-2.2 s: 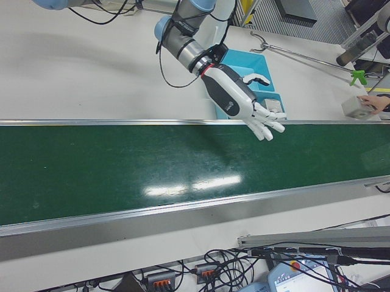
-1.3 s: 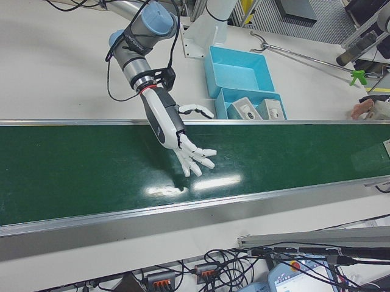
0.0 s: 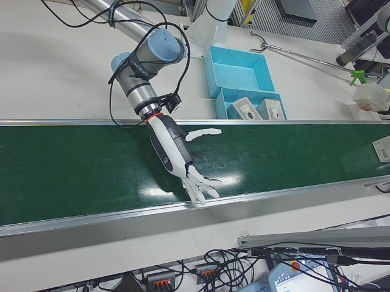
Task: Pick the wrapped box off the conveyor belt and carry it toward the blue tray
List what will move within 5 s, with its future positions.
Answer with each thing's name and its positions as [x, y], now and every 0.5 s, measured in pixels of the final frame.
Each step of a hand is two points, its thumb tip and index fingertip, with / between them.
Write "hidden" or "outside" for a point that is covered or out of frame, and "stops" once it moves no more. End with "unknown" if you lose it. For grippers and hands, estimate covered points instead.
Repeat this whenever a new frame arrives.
large wrapped white box: [387, 148] [385, 147] [382, 146] [380, 146] [376, 146] [370, 146] [365, 146] [359, 146] [354, 147] [347, 147] [339, 147]
small wrapped white box: [371, 97] [373, 106] [367, 106] [359, 104] [358, 99] [362, 92] [366, 86] [355, 100] [343, 114] [341, 119] [342, 119]
left hand, white five-fingered robot hand: [221, 131]/[222, 184] [233, 122]/[239, 179] [236, 118]/[242, 177] [235, 116]/[242, 177] [235, 115]/[242, 176] [236, 114]/[243, 176] [236, 114]/[244, 176] [236, 113]/[244, 175] [236, 112]/[244, 174] [237, 111]/[245, 173] [238, 109]/[246, 172]
hand, human on the right: [369, 107]/[359, 105] [362, 104]/[355, 109] [356, 101]/[349, 108] [350, 99]/[342, 106] [349, 98]/[341, 102] [351, 98]/[344, 97] [353, 97]/[347, 91] [354, 99]/[348, 96] [356, 101]/[348, 101] [354, 105]/[345, 105] [350, 110]/[340, 110]

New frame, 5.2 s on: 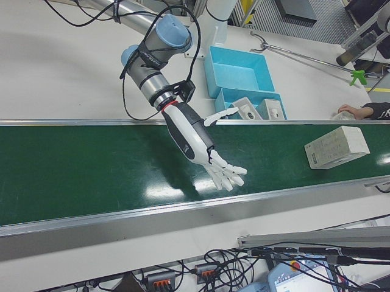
large wrapped white box: [337, 147] [330, 147] [322, 148] [313, 148] [303, 149] [294, 149] [286, 150] [279, 150] [268, 151] [257, 151] [245, 151]
small wrapped white box: [343, 119] [357, 110] [370, 102] [361, 103] [346, 105] [341, 106] [346, 106] [358, 106] [361, 107] [359, 108] [358, 109]
left hand, white five-fingered robot hand: [238, 109]/[247, 172] [239, 108]/[247, 171] [239, 108]/[248, 170] [237, 109]/[245, 171] [234, 111]/[242, 172] [229, 116]/[235, 176] [227, 120]/[231, 180] stops
hand, human on the right: [349, 112]/[338, 111] outside outside outside [353, 103]/[349, 97] [356, 103]/[352, 102] [363, 102]/[361, 108] [375, 101]/[372, 109] [373, 101]/[368, 108] [363, 100]/[356, 107] [354, 99]/[344, 105]

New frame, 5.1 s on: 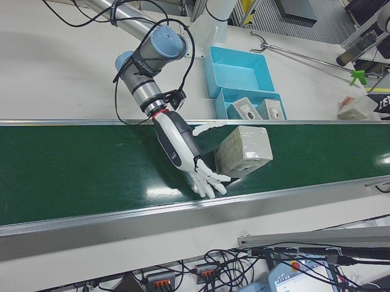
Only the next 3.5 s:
large wrapped white box: [243, 151] [235, 151] [228, 150] [224, 145] [251, 119] [279, 93] [297, 78] [302, 78]
small wrapped white box: [358, 109] [359, 104] [359, 100] [354, 100] [356, 106] [357, 111] [354, 112] [344, 106]
left hand, white five-fingered robot hand: [226, 123]/[230, 179] [224, 125]/[228, 181] [221, 127]/[226, 180] [215, 128]/[224, 166] [239, 106]/[253, 139] [262, 85]/[281, 112] [281, 68]/[302, 97] [294, 57]/[313, 96]
hand, human on the right: [352, 99]/[342, 105] [354, 99]/[345, 106] [357, 99]/[349, 107] [363, 98]/[353, 108] [362, 99]/[354, 106] [361, 101]/[355, 103] [357, 101]/[348, 101] [349, 101]/[332, 100]

